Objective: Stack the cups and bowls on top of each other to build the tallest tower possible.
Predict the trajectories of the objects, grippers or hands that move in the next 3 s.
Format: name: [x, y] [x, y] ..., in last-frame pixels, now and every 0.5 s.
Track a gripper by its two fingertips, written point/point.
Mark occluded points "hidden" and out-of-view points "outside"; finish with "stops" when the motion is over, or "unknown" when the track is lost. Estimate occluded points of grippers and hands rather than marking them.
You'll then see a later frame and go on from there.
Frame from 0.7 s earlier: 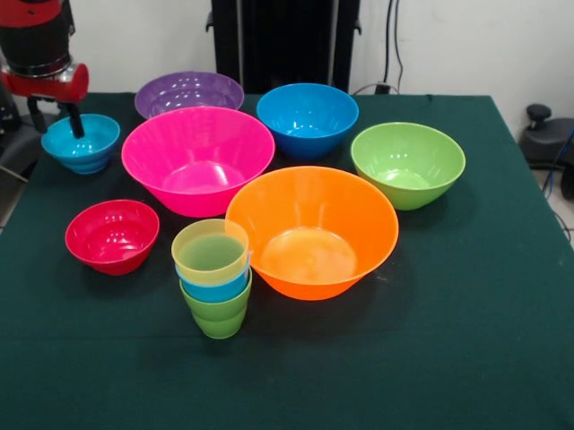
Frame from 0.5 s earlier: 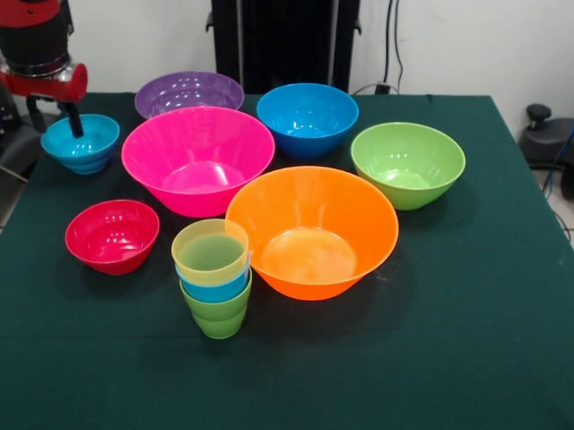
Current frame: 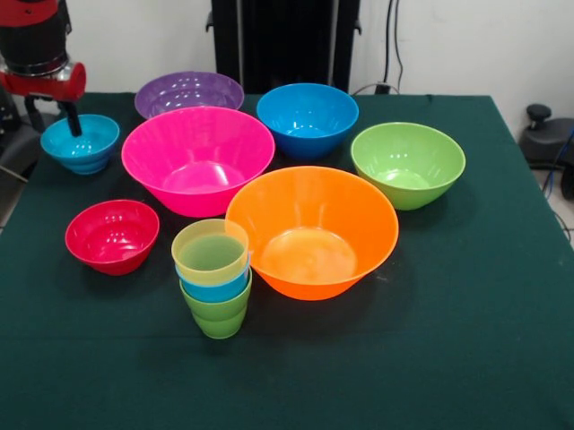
gripper: [79, 138]/[53, 135] [79, 139]/[53, 136] [78, 142]/[52, 139] [73, 144]/[46, 140] [67, 141]/[41, 138] [70, 143]/[45, 139] [85, 148]/[61, 146]

